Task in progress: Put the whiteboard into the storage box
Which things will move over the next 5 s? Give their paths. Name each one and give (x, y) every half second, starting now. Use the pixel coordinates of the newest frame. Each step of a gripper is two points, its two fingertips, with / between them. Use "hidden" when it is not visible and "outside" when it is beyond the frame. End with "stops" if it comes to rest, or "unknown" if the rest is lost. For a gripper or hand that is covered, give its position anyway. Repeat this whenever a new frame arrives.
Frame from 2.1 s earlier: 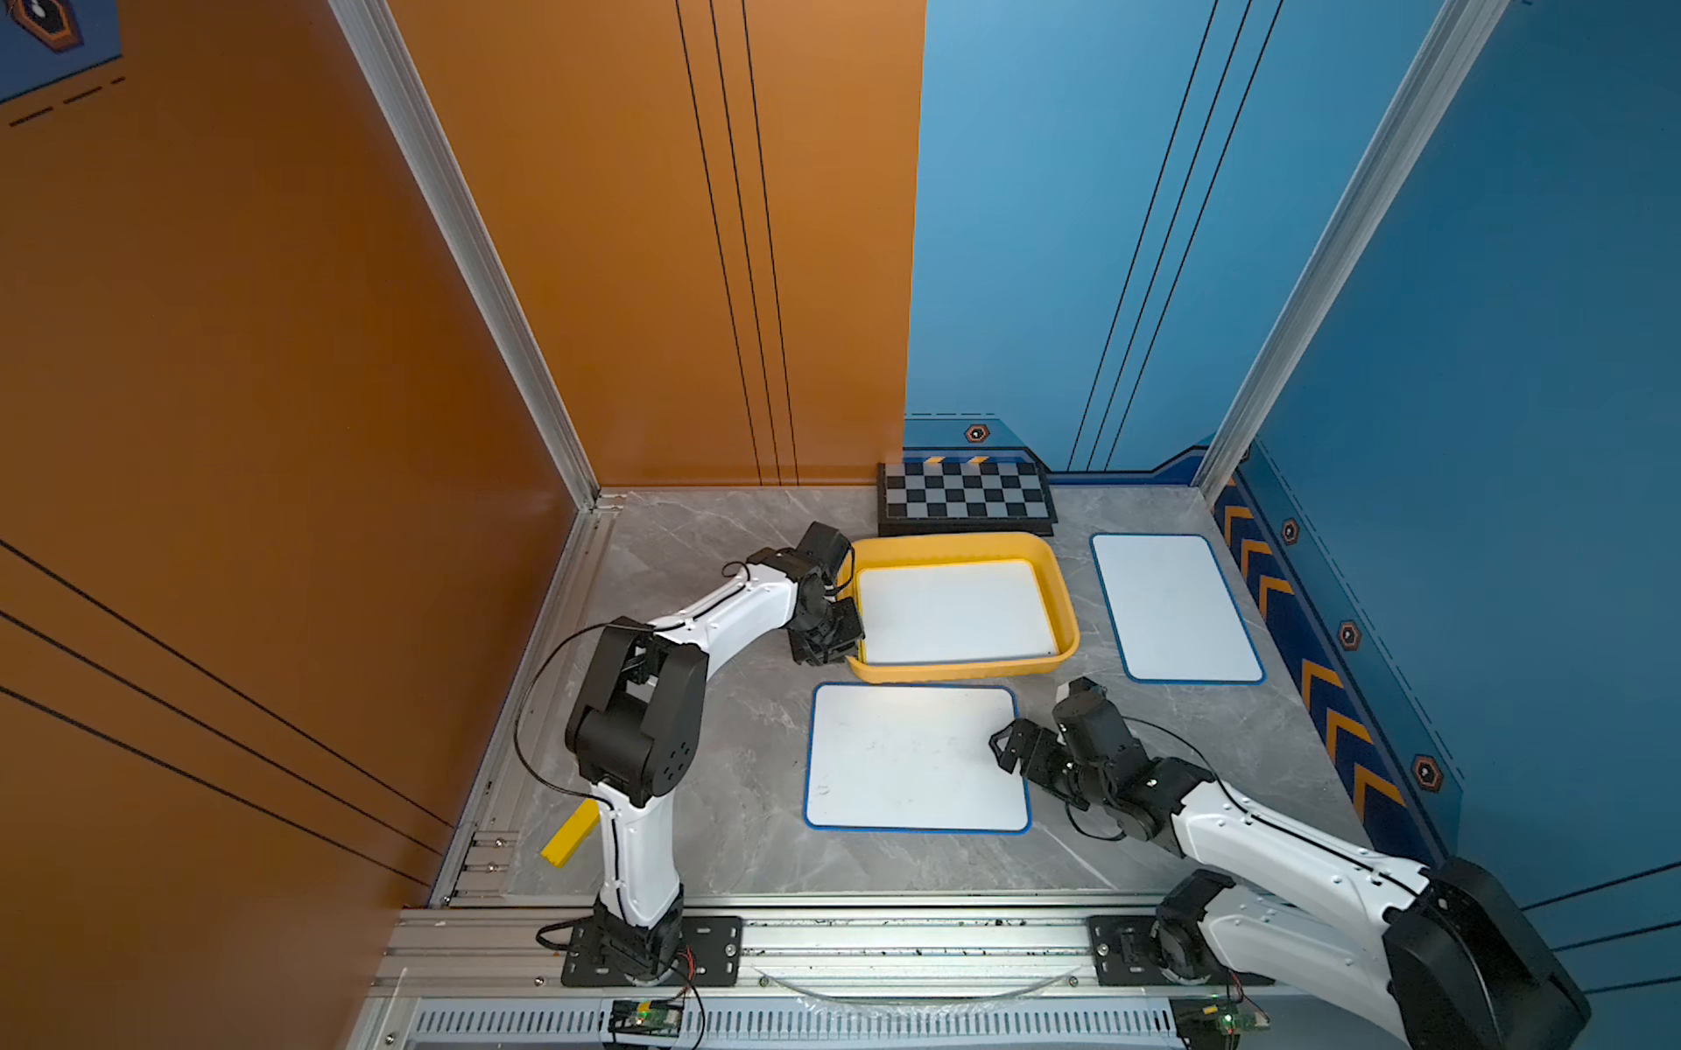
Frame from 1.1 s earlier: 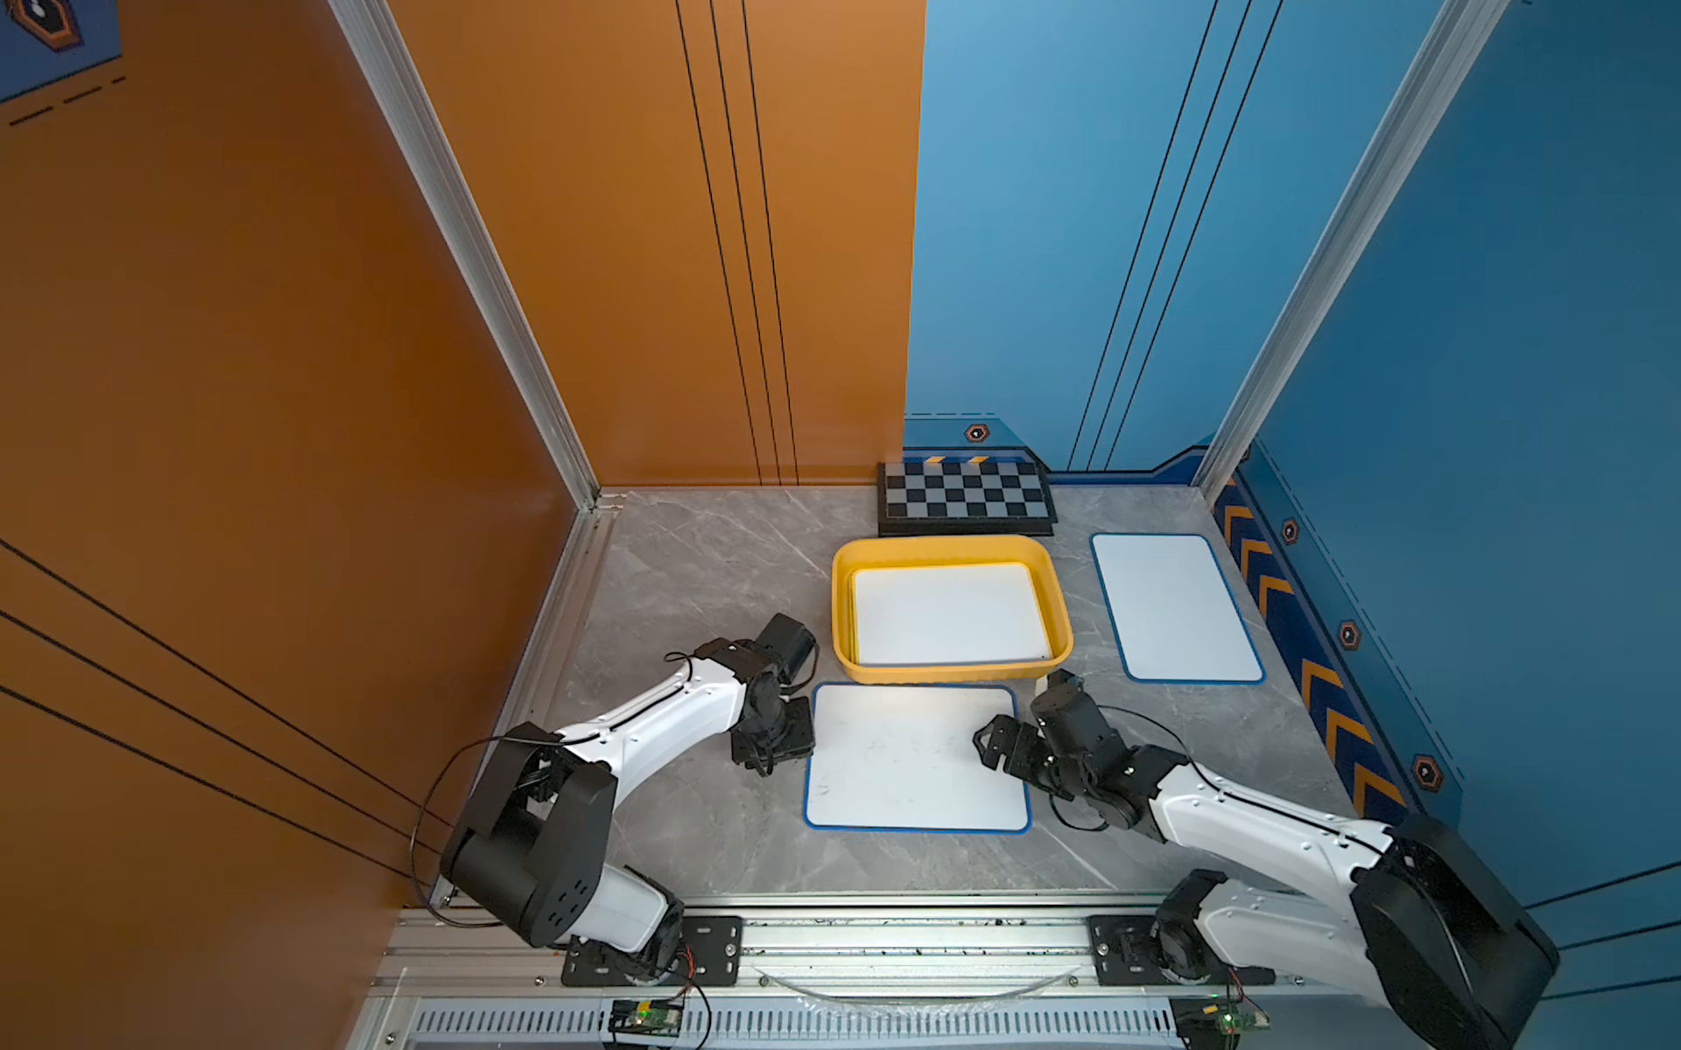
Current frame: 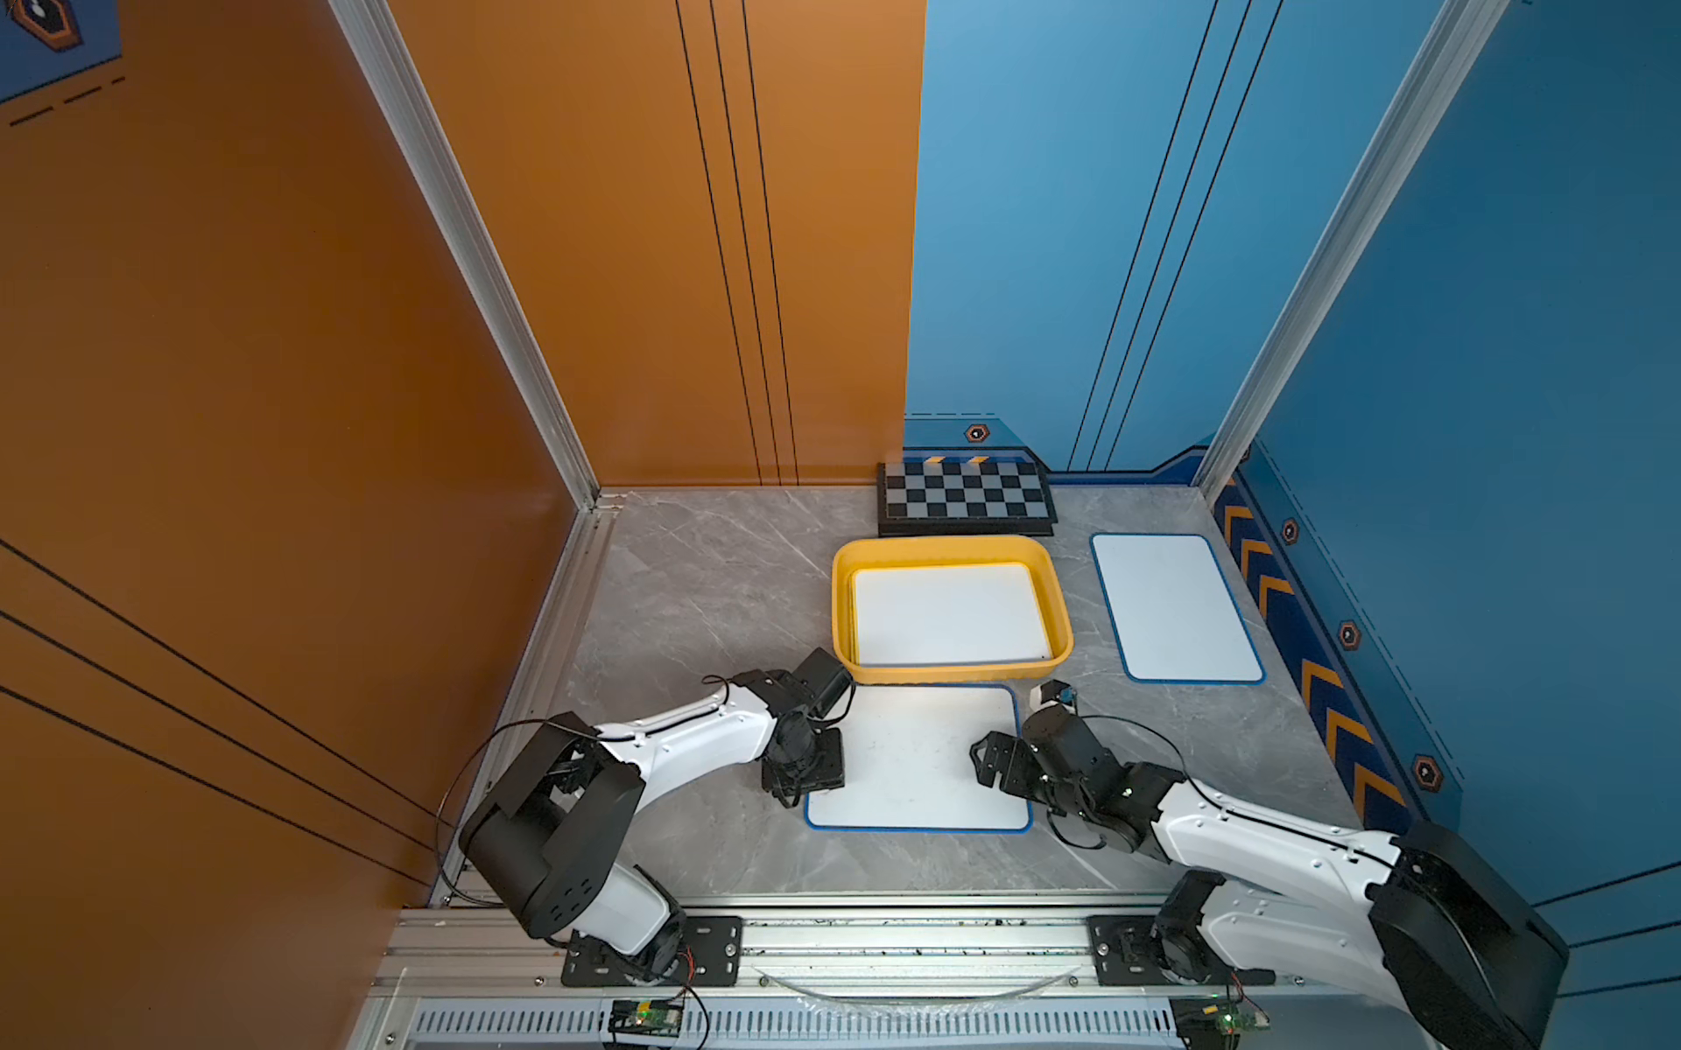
blue-framed whiteboard: (917, 756) (914, 752) (943, 749) (957, 750) (959, 755) (959, 761) (957, 764) (942, 764) stops
robot's left gripper: (806, 794)/(839, 789) (811, 795)/(842, 788) (842, 783)/(868, 770) (851, 777)/(873, 765) (852, 774)/(874, 764) (832, 784)/(858, 774) (838, 779)/(864, 770) (832, 789)/(858, 781) (794, 798)/(825, 788) (789, 805)/(823, 800) (824, 812)/(858, 806)
robot's right gripper: (975, 759)/(1030, 775) (965, 753)/(1024, 763) (991, 761)/(1055, 771) (1001, 764)/(1064, 774) (1006, 763)/(1067, 778) (1016, 772)/(1074, 797) (1006, 777)/(1066, 798) (992, 776)/(1054, 793) (989, 771)/(1049, 789) (1000, 790)/(1063, 805) (983, 786)/(1044, 801)

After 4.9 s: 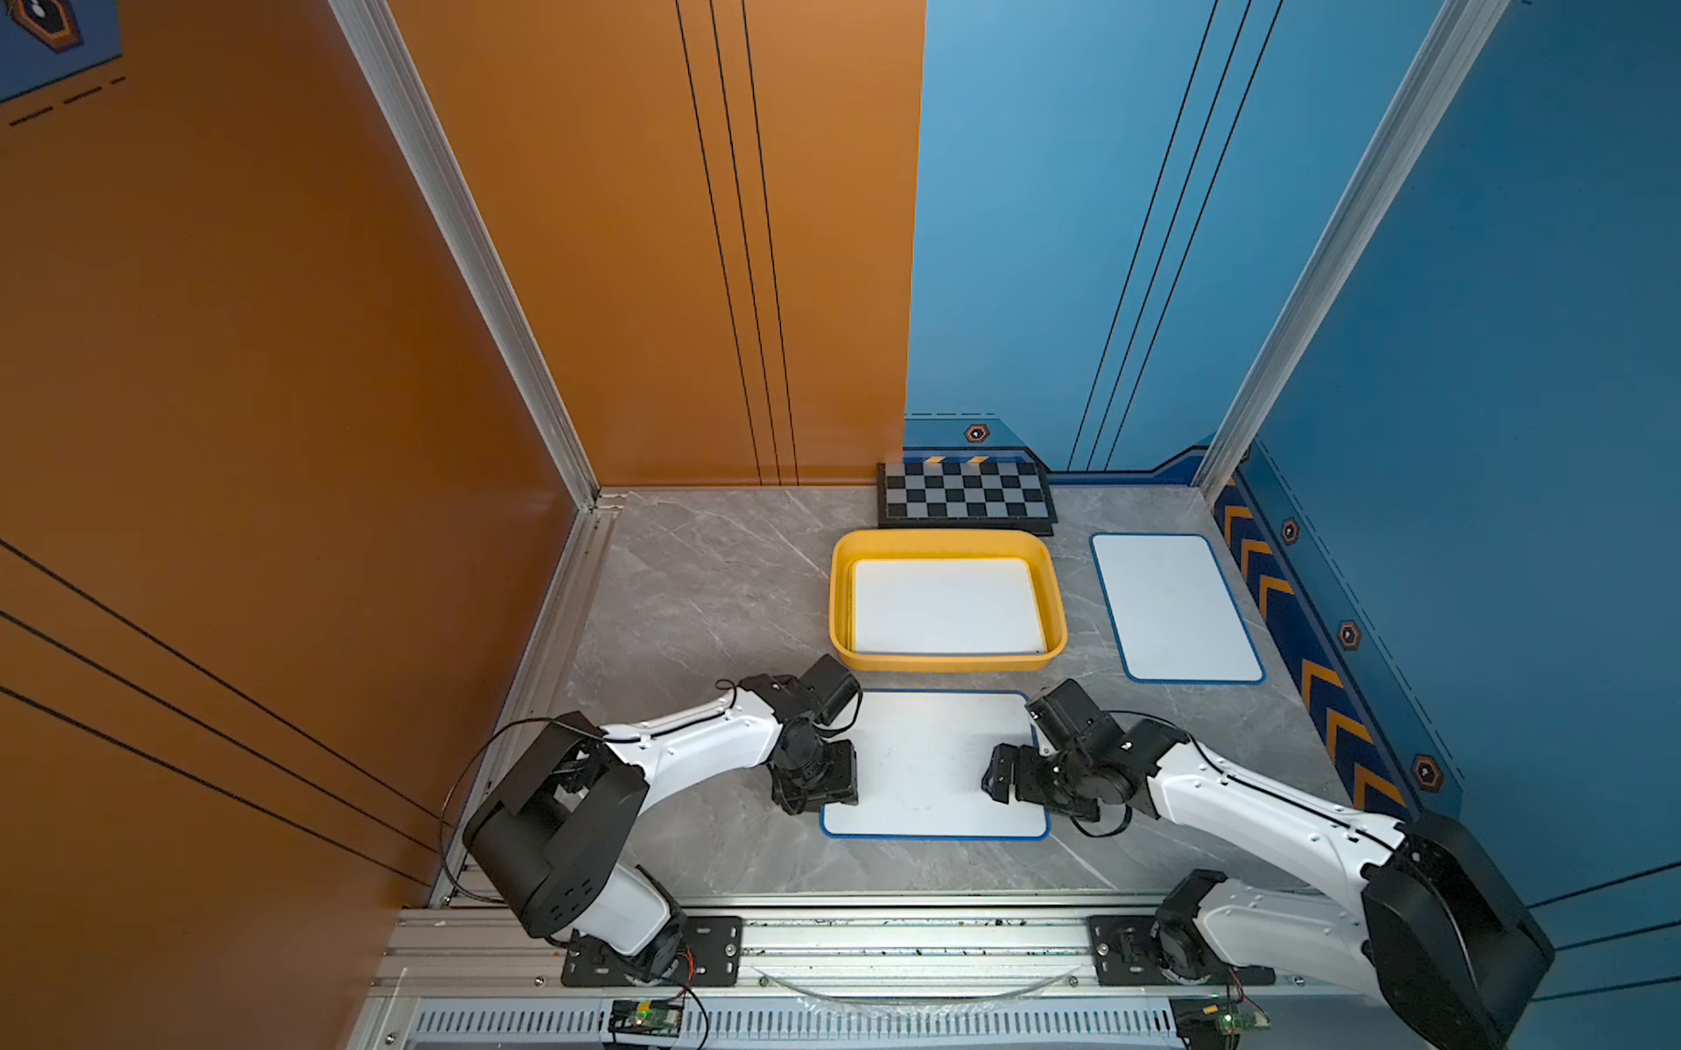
blue-framed whiteboard: (932, 761) (933, 753) (935, 751) (940, 754) (934, 756) (923, 756) (898, 756) (898, 756) (902, 755) (914, 749) (925, 742)
robot's left gripper: (822, 810)/(857, 804) (833, 813)/(862, 801) (839, 810)/(859, 798) (839, 810)/(854, 800) (838, 812)/(850, 804) (864, 789)/(864, 789) (812, 785)/(838, 774) (766, 802)/(804, 795) (794, 794)/(833, 794) (813, 801)/(845, 789) (825, 794)/(845, 782)

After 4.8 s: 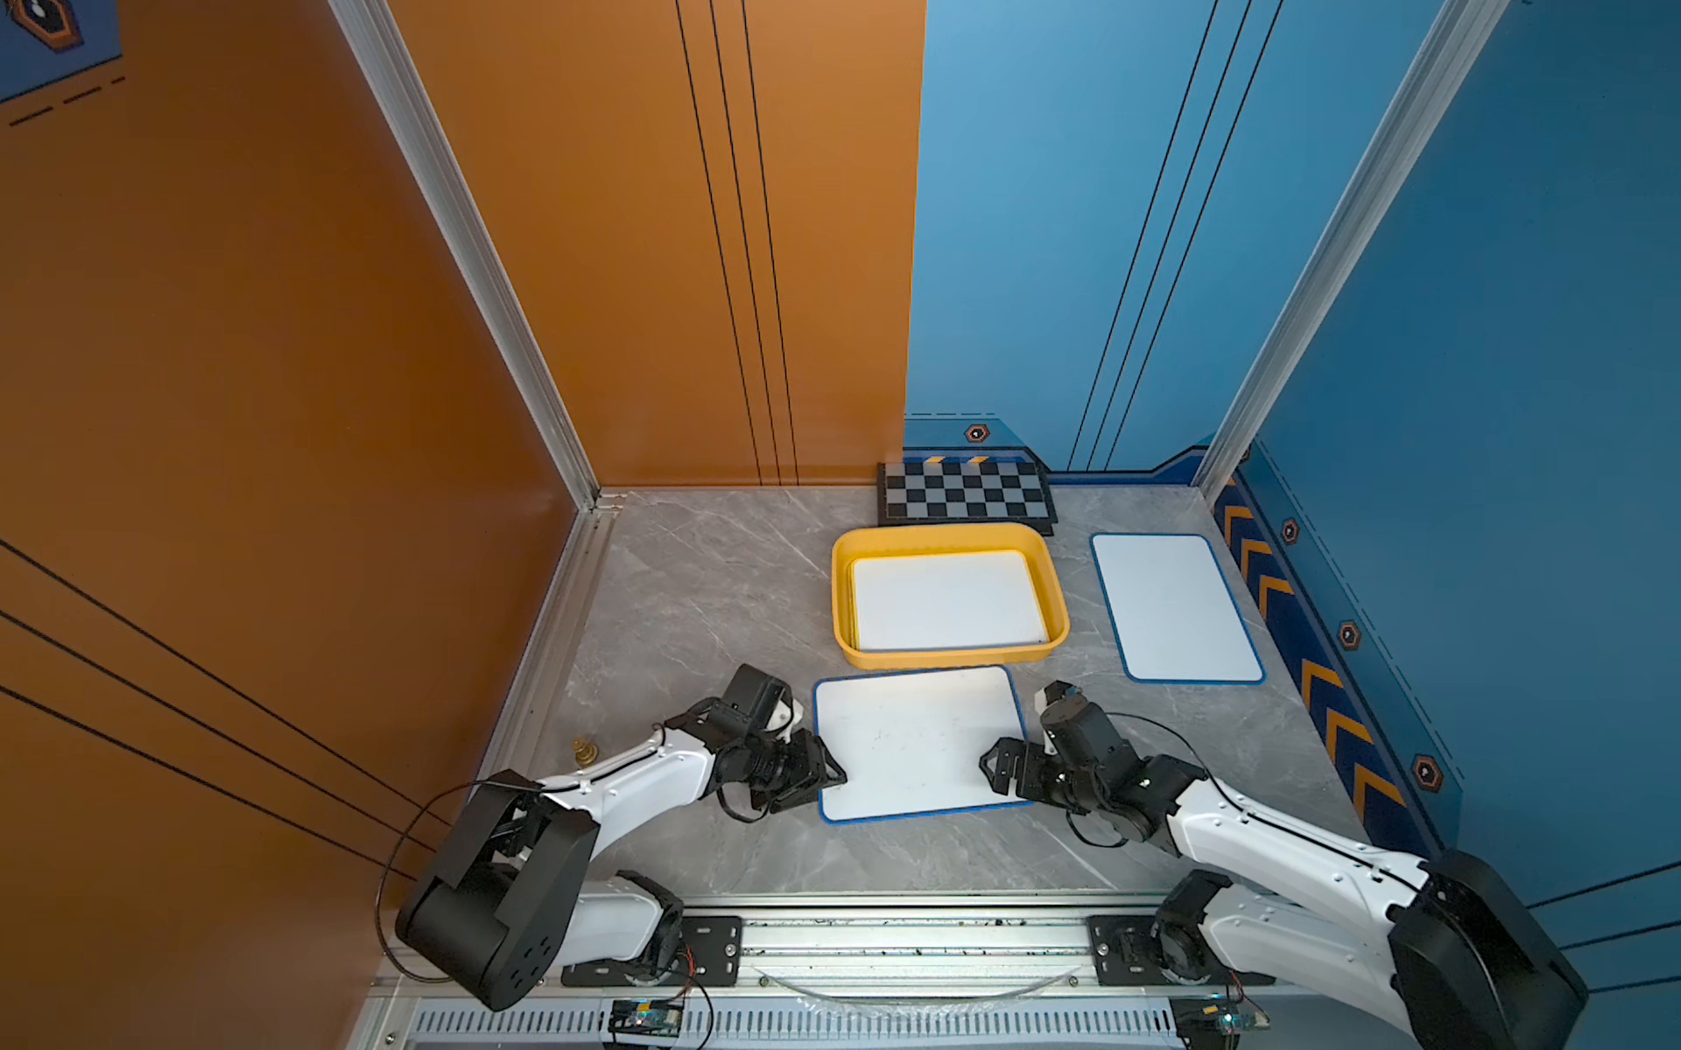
blue-framed whiteboard: (922, 743) (930, 741) (941, 746) (955, 745) (964, 733) (947, 732) (936, 732) (923, 730) (924, 662) (929, 598) (935, 564)
robot's left gripper: (823, 796)/(848, 780) (829, 792)/(846, 780) (842, 785)/(856, 775) (862, 794)/(867, 791) (873, 772)/(876, 770) (884, 757)/(890, 753) (868, 755)/(870, 755) (854, 755)/(856, 754) (853, 702)/(854, 701) (865, 625)/(866, 625) (885, 587)/(887, 586)
robot's right gripper: (980, 768)/(1036, 782) (986, 768)/(1041, 781) (1000, 778)/(1057, 795) (1012, 770)/(1068, 790) (1018, 768)/(1072, 789) (995, 792)/(1041, 813) (1001, 793)/(1046, 819) (1021, 767)/(1065, 799) (1043, 735)/(1087, 771) (1058, 715)/(1106, 752) (1085, 688)/(1134, 730)

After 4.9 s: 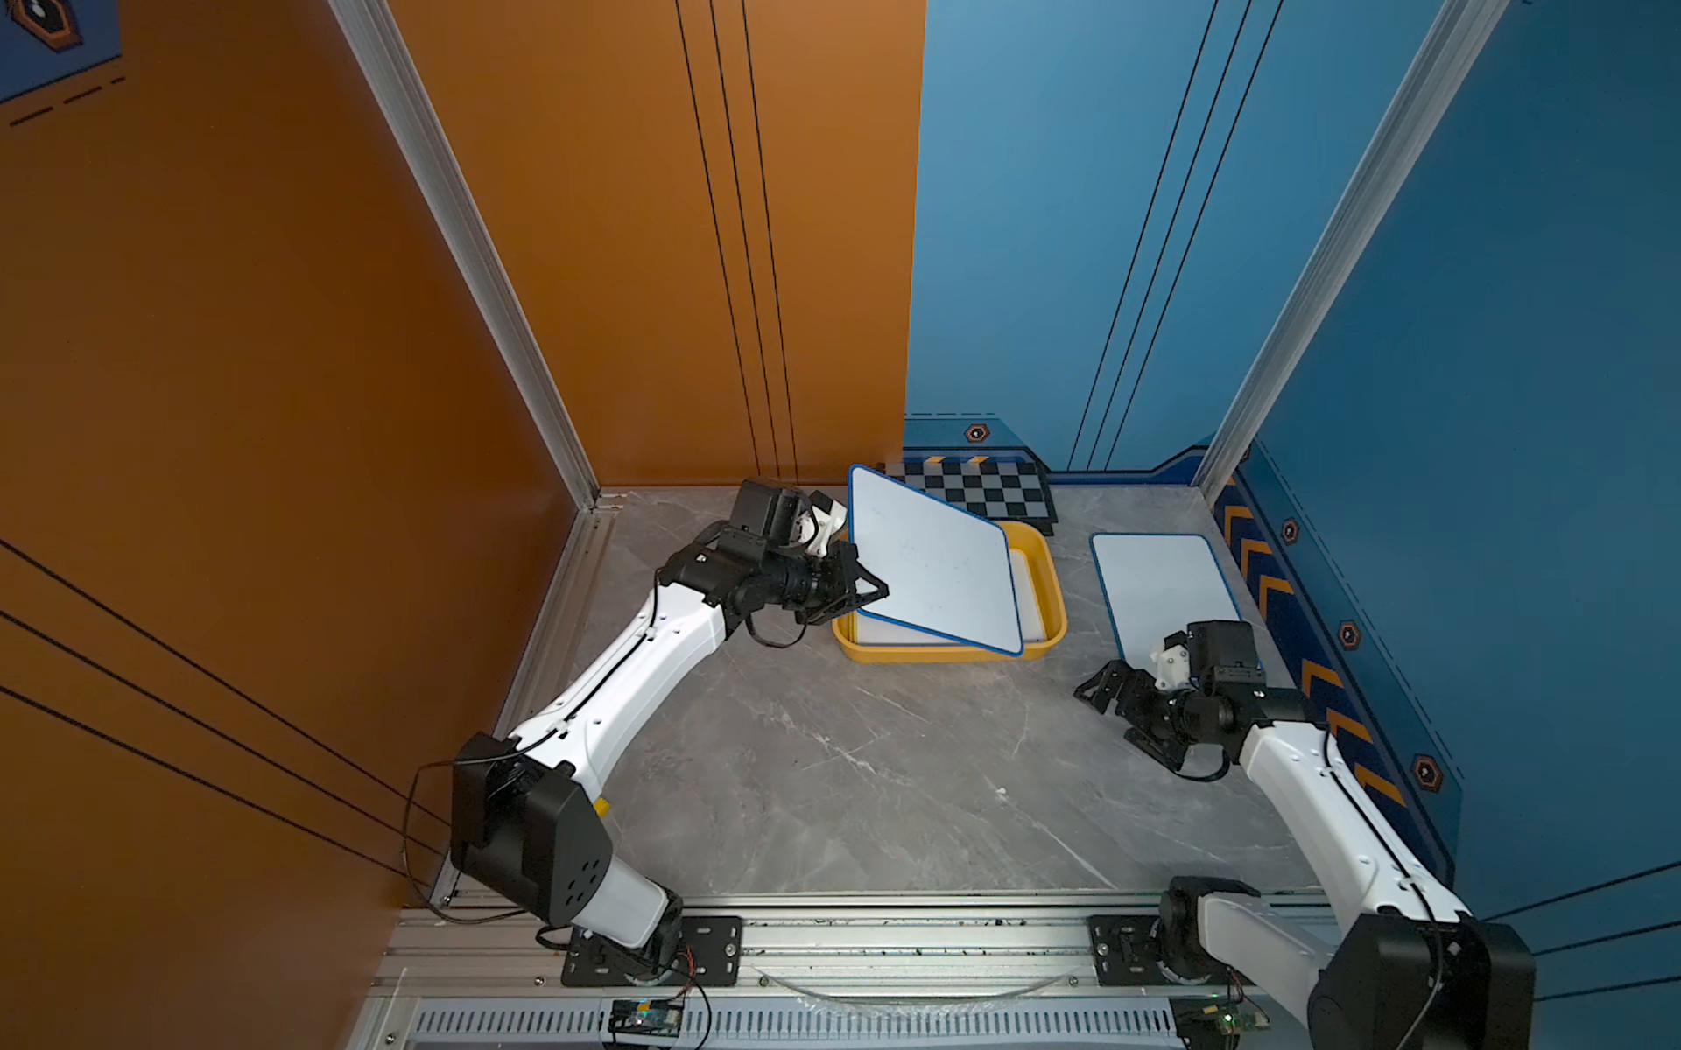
blue-framed whiteboard: (935, 564) (933, 564) (959, 562) (969, 562) (967, 564) (964, 566) (961, 568) (953, 579) stops
robot's left gripper: (884, 590)/(886, 589) (894, 581)/(895, 580) (921, 586)/(923, 586) (931, 588)/(933, 587) (927, 589)/(929, 588) (920, 593)/(921, 592) (913, 593)/(915, 592) (889, 619)/(897, 613) (879, 629)/(891, 621) (863, 623)/(880, 613) (855, 623)/(878, 613)

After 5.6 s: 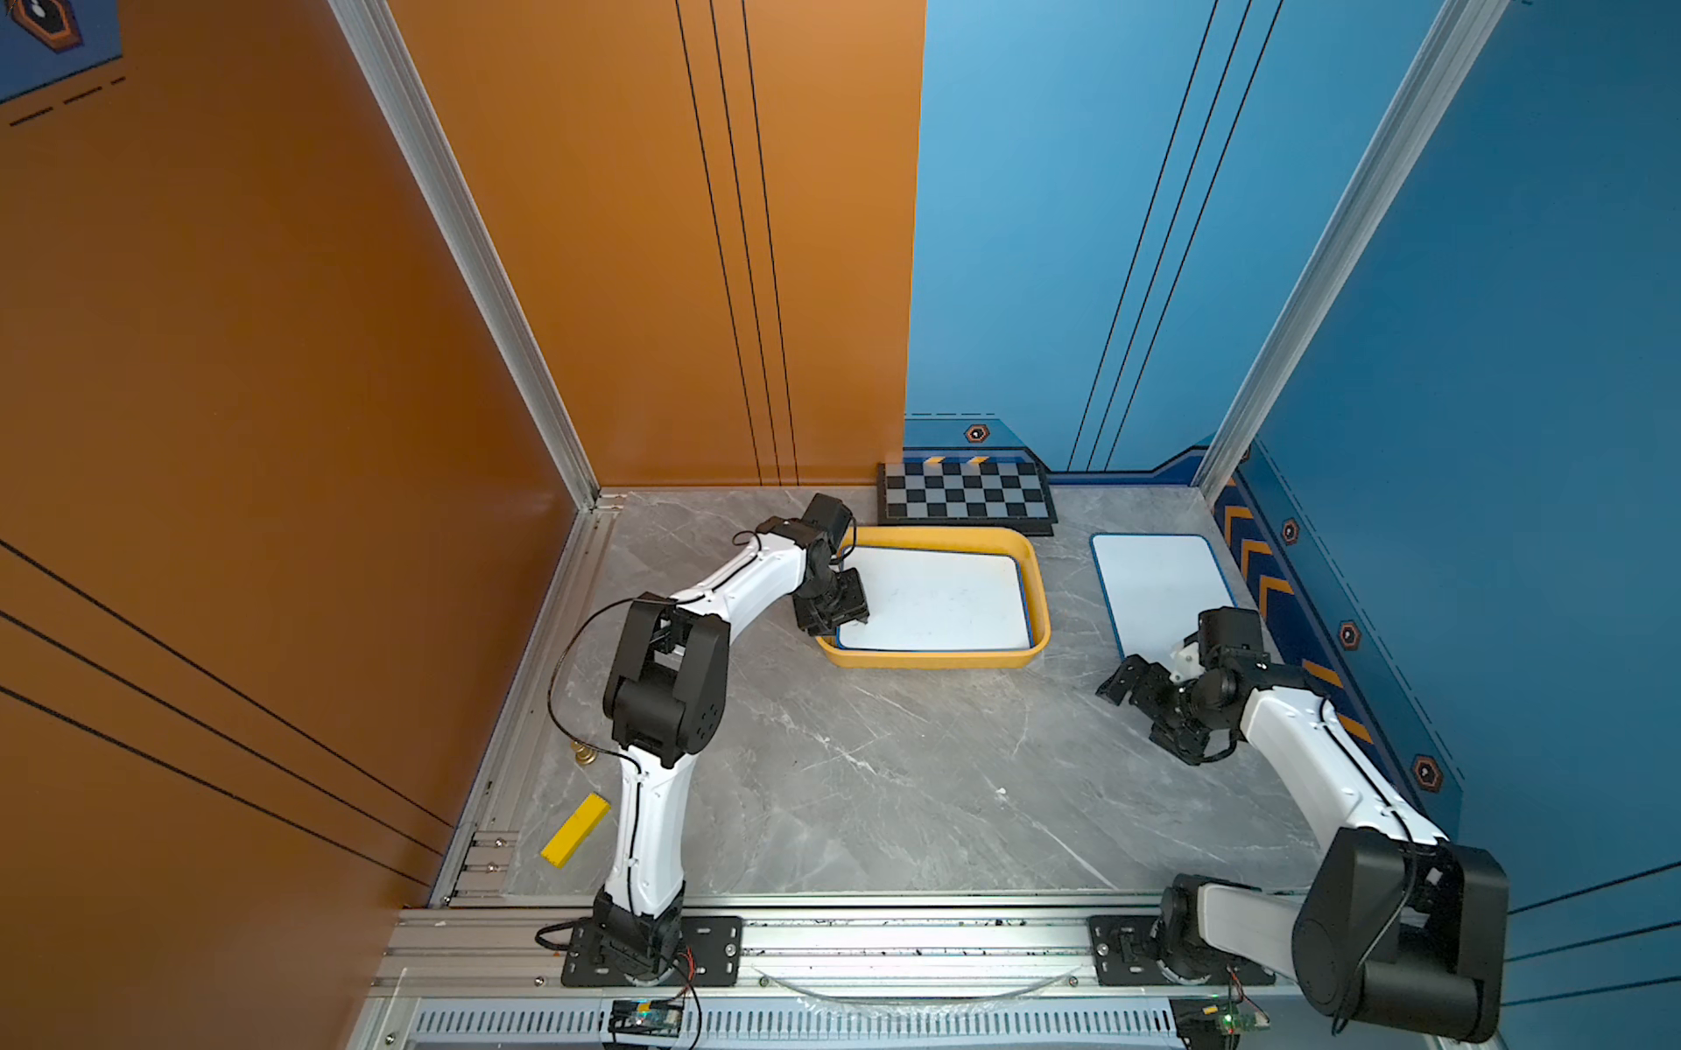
blue-framed whiteboard: (1174, 606) (1174, 606) (1174, 606) (1174, 607) (1174, 609) (1174, 611) (1176, 618) (1178, 624) (1179, 625) (1167, 630) (1145, 639)
robot's left gripper: (836, 629)/(864, 619) (827, 626)/(856, 614) (809, 605)/(840, 592) (769, 690)/(803, 677) (766, 721)/(799, 706) (767, 722)/(800, 707) (762, 731)/(793, 715) stops
robot's right gripper: (1100, 690)/(1151, 734) (1100, 682)/(1150, 725) (1113, 659)/(1165, 700) (1116, 647)/(1169, 683) (1104, 638)/(1157, 668) (1079, 648)/(1133, 673) (1021, 685)/(1077, 697) (1060, 680)/(1117, 702) (1082, 643)/(1136, 669) (1064, 643)/(1118, 663) (1030, 670)/(1087, 684)

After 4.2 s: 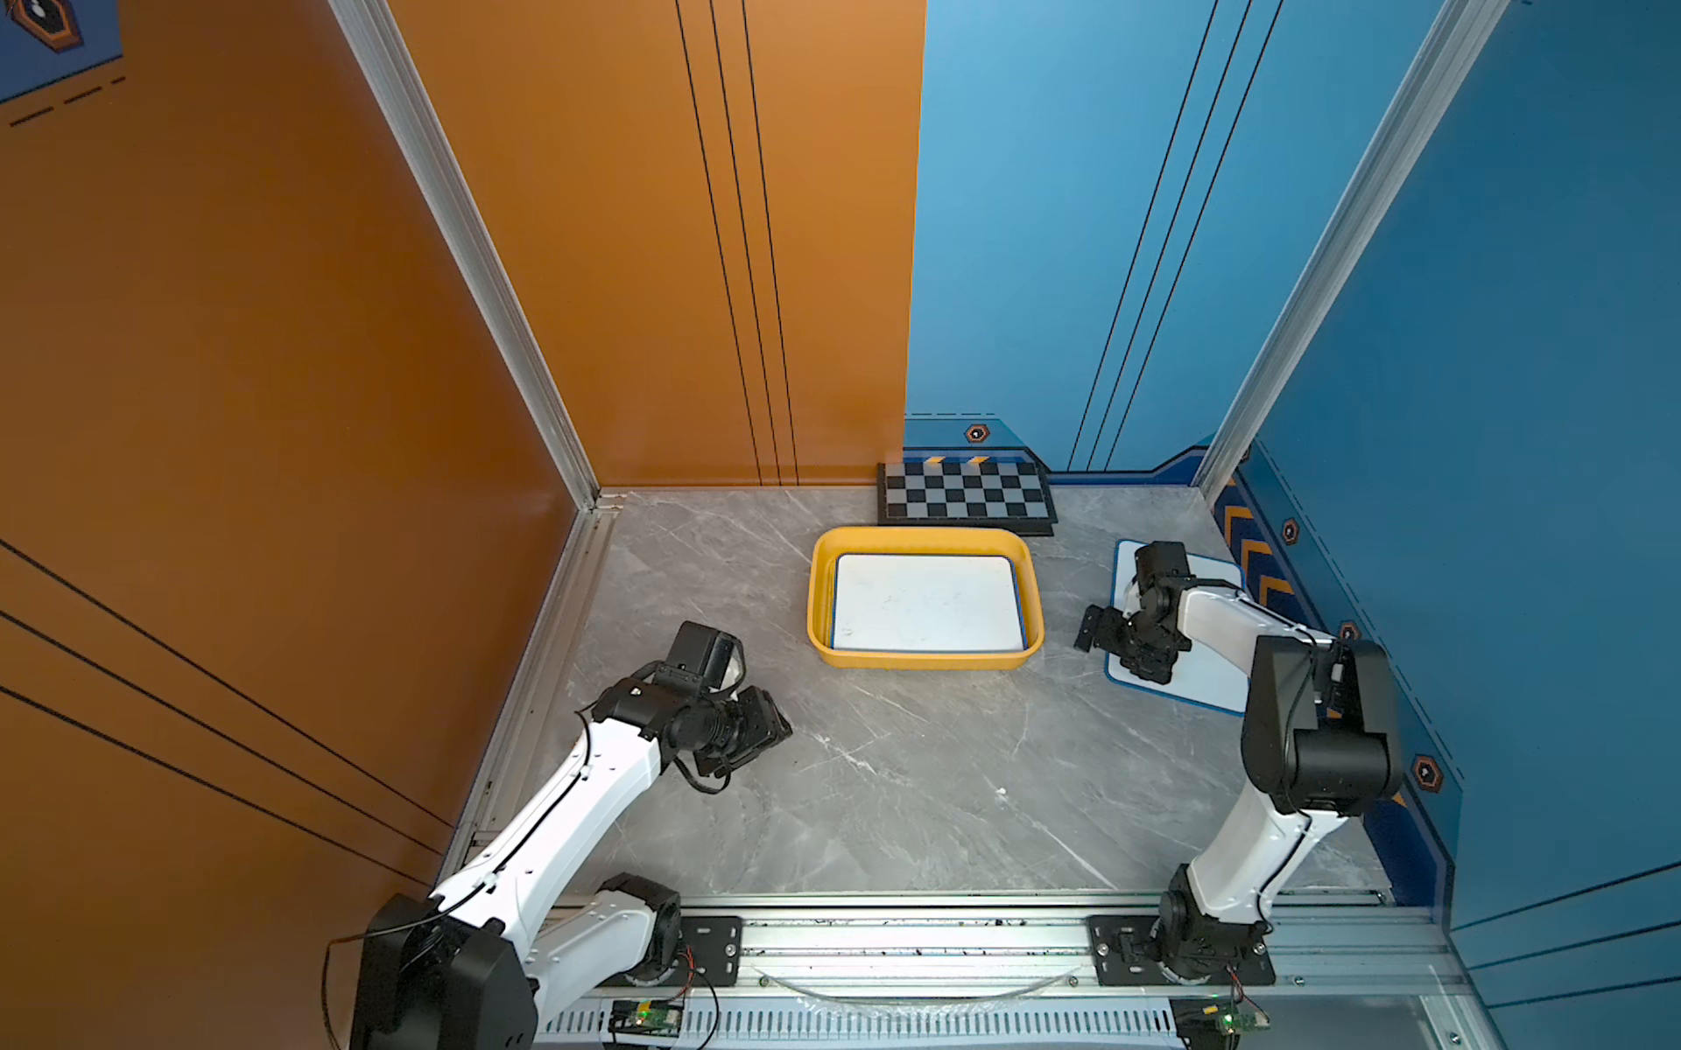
blue-framed whiteboard: (1179, 625) (1157, 634) (1135, 643) (1075, 699) (1022, 767) (995, 777) (993, 776) (986, 774) (963, 769) (898, 756) (898, 756)
robot's left gripper: (758, 750)/(789, 730) (759, 744)/(791, 725) (757, 741)/(789, 723) (755, 755)/(785, 736) (758, 782)/(789, 762) (761, 799)/(799, 784) (782, 799)/(822, 788) (819, 787)/(858, 778) (826, 790)/(864, 780) (779, 799)/(817, 783) (784, 803)/(828, 792)
robot's right gripper: (1076, 643)/(1130, 667) (1047, 652)/(1103, 668) (1006, 690)/(1064, 700) (917, 724)/(974, 724) (847, 705)/(903, 705) (891, 712)/(948, 714) (1066, 715)/(1126, 750) (1052, 759)/(1113, 790) (1008, 760)/(1071, 781) (942, 752)/(1002, 763) (946, 759)/(1005, 771)

